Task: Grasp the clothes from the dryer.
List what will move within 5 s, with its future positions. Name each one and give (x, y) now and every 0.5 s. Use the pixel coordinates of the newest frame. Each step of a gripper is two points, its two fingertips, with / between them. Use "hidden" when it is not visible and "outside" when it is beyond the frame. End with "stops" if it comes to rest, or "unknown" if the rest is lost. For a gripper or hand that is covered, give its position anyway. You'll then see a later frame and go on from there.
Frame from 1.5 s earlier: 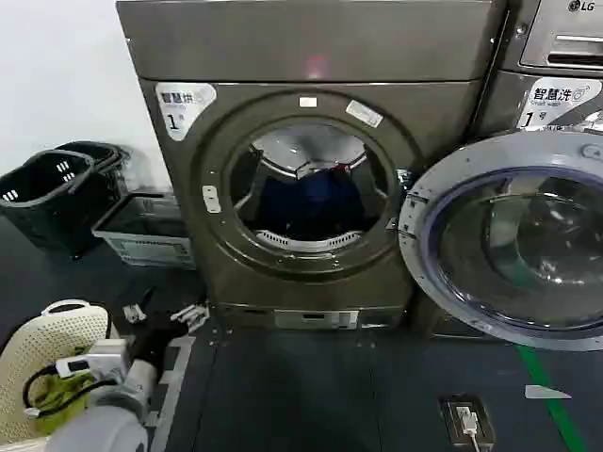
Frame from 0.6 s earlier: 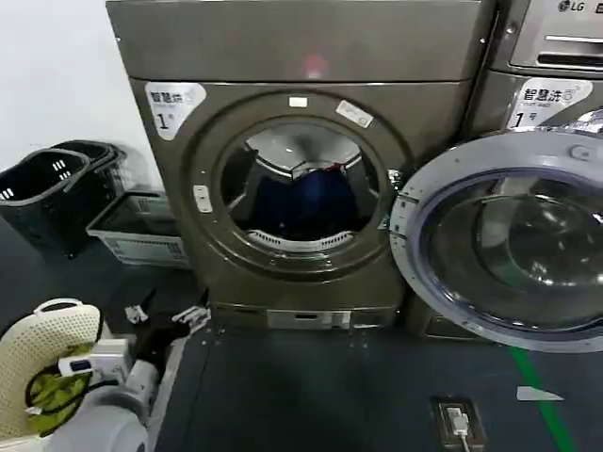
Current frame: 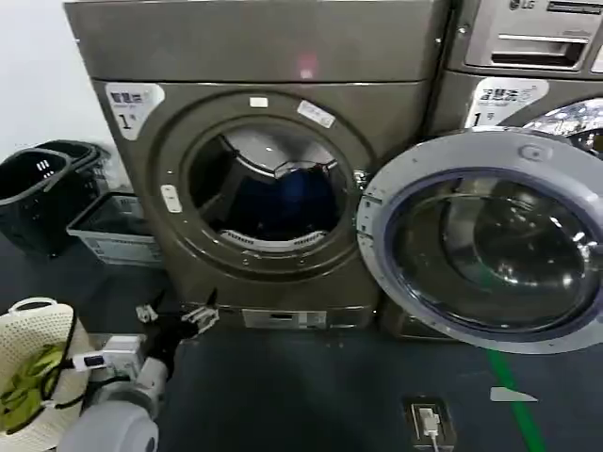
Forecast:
dark blue garment: (284, 203) (279, 205) (275, 207) (270, 217) (267, 229) (264, 243) (262, 261) (261, 281) (261, 291) stops
robot gripper: (164, 289)/(216, 288) (167, 288)/(218, 288) (170, 288)/(220, 288) (174, 289)/(224, 291) (176, 290)/(226, 293) (179, 292)/(228, 295) (181, 293)/(230, 297) (183, 296)/(232, 300) (193, 287)/(239, 291) (204, 274)/(245, 281) (215, 260)/(250, 271)

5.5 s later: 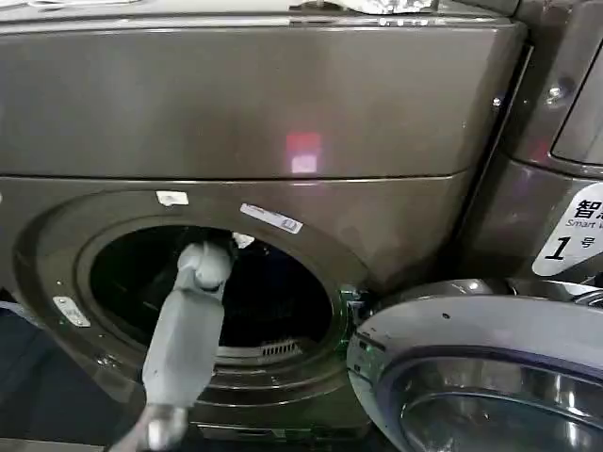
robot gripper: (225, 247)/(255, 262) (234, 252)/(261, 269) (233, 263)/(259, 282) (236, 277)/(259, 296) (242, 284)/(258, 297) (248, 291)/(257, 298) (248, 295)/(253, 300) (253, 284)/(259, 289) (256, 258)/(261, 262) (246, 241)/(252, 245) (240, 236)/(247, 240)

